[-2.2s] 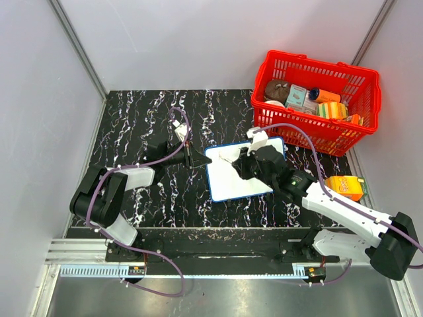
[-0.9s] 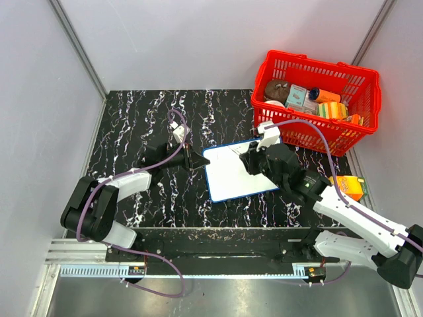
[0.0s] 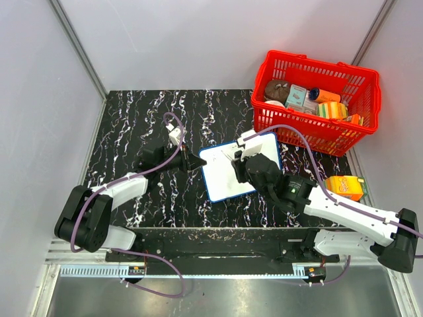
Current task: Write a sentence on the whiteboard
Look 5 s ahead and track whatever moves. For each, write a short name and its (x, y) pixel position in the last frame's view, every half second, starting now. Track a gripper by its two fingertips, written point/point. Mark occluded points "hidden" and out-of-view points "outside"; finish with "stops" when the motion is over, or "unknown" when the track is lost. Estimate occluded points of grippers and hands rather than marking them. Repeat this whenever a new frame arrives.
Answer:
white marker pen: (232, 159) (227, 163) (228, 162) (229, 162) (228, 161) (226, 162) (224, 164) (224, 165) (227, 163) (232, 160) (236, 157)
robot's right gripper: (233, 162)/(236, 161) (228, 165)/(230, 164) (228, 163)/(231, 162) (228, 163)/(231, 162) (229, 162)/(231, 161) (226, 164)/(229, 163) (225, 165)/(227, 164) (225, 166)/(228, 165) (228, 168)/(230, 167) (231, 169)/(234, 168) (238, 159)/(241, 158)

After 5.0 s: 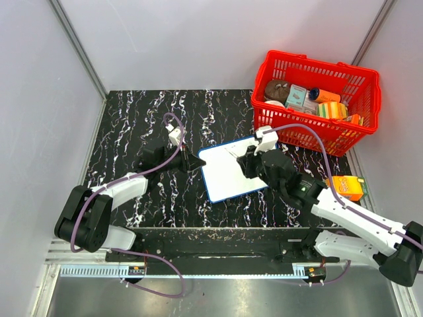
robot's right gripper: (239, 159)/(241, 158) (234, 160)/(236, 159) (233, 162)/(236, 161) (236, 160)/(238, 159) (234, 161)/(237, 160) (234, 162)/(237, 161) (235, 167)/(238, 166) (237, 168)/(239, 167) (233, 161)/(235, 160) stops

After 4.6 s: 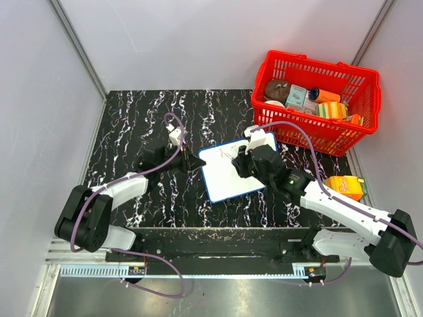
robot's right gripper: (234, 161)/(236, 160) (234, 161)/(236, 160) (235, 163)/(237, 162) (240, 160)/(242, 159) (238, 163)/(240, 162) (237, 165)/(239, 164) (237, 168)/(239, 168) (238, 169)/(240, 168) (237, 166)/(240, 166) stops

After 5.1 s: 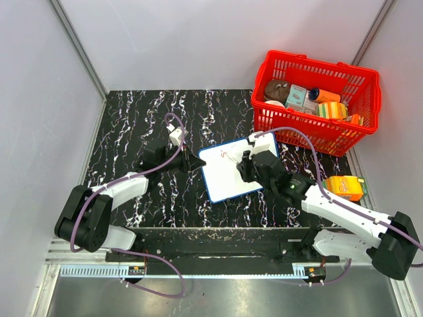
robot's right gripper: (239, 165)/(241, 165) (240, 168)/(242, 168) (241, 166)/(243, 166) (244, 162)/(246, 161) (249, 157)/(251, 156) (247, 158)/(249, 157) (247, 163)/(249, 162) (247, 158)/(249, 158) (247, 161)/(249, 160) stops

